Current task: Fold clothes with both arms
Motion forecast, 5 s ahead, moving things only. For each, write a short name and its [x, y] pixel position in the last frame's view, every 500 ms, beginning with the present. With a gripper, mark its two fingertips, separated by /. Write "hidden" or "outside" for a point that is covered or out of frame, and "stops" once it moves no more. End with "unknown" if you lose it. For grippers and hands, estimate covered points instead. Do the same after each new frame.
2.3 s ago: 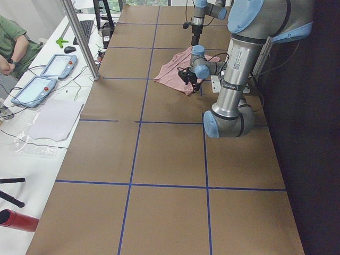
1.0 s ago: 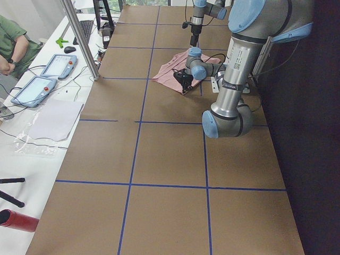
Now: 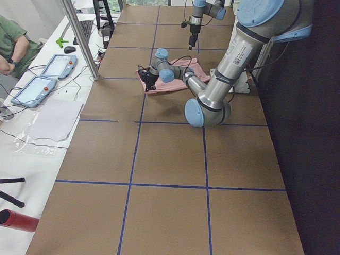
pink shirt: [173, 76] [168, 77] [163, 79] stops
robot's left gripper: [147, 91]/[147, 91] [135, 87]/[135, 87] [129, 90]/[129, 90] [127, 89]/[127, 87] [138, 90]/[135, 81] [168, 93]/[161, 84] [192, 95]/[183, 87] [197, 95]/[188, 88] [197, 95]/[190, 89] [194, 91]/[193, 91] [195, 87]/[195, 87]

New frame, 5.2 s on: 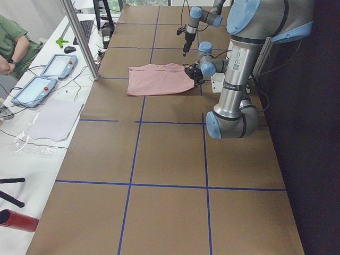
robot's left gripper: [195, 86]/[195, 86] [195, 85]/[195, 85] [195, 85]/[195, 85] [195, 86]/[195, 86] [195, 86]/[195, 86] [195, 85]/[195, 85] [199, 82]/[199, 82] [202, 78]/[202, 78] [182, 79]/[182, 79] [166, 80]/[166, 80] [136, 89]/[134, 84]
robot's right gripper: [184, 57]/[187, 53] [182, 67]/[188, 63] [183, 71]/[188, 66] [184, 71]/[188, 67] [185, 70]/[186, 69] [185, 68]/[186, 68] [188, 65]/[189, 65] [191, 63]/[191, 63] [176, 62]/[176, 62] [161, 65]/[161, 65] [139, 66]/[140, 66]

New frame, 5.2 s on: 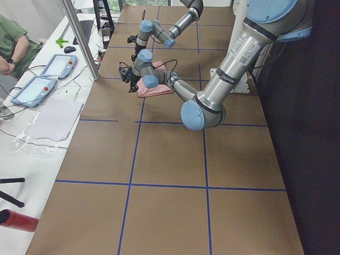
robot's left gripper: [130, 92]/[127, 84] [126, 94]/[123, 82] [126, 107]/[128, 94] [122, 144]/[129, 130] [129, 174]/[139, 158] [130, 187]/[140, 170] [135, 182]/[143, 165] [138, 181]/[146, 164] [138, 181]/[146, 164] [140, 183]/[146, 165] [142, 183]/[145, 165]
robot's right gripper: [134, 66]/[137, 64] [125, 54]/[131, 50] [134, 30]/[137, 25] [152, 12]/[151, 7] [161, 6]/[161, 3] [163, 7]/[163, 3] [164, 7]/[164, 3] [164, 6]/[164, 2] stops

